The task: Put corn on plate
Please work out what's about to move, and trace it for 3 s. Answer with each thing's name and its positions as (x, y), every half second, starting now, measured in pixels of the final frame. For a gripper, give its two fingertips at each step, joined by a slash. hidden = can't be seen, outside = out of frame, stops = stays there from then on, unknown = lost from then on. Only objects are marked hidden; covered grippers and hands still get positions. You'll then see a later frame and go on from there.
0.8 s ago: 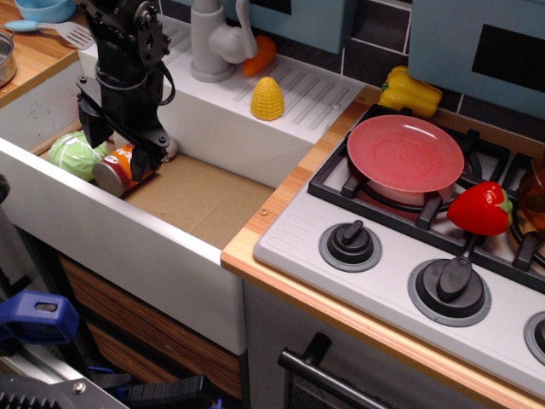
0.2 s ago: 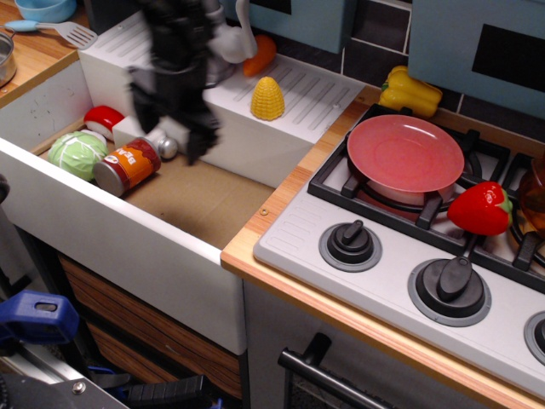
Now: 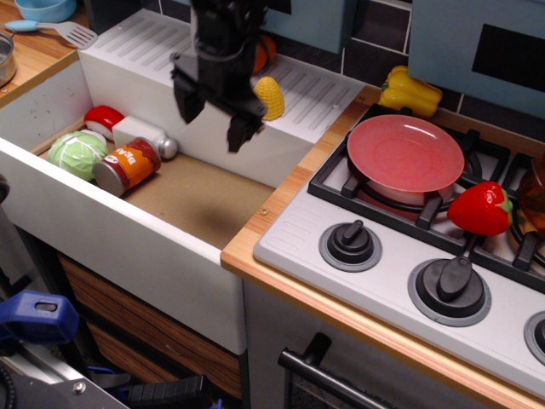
yellow toy corn: (267, 100) (267, 100) (267, 100) (268, 98) (268, 96) (280, 78) (337, 99)
black robot gripper: (187, 123)/(233, 152) (238, 94)/(289, 118) (240, 96)/(290, 118) (246, 98)/(288, 117) (252, 100)/(286, 115) (261, 82)/(300, 99) (312, 102)/(361, 122)

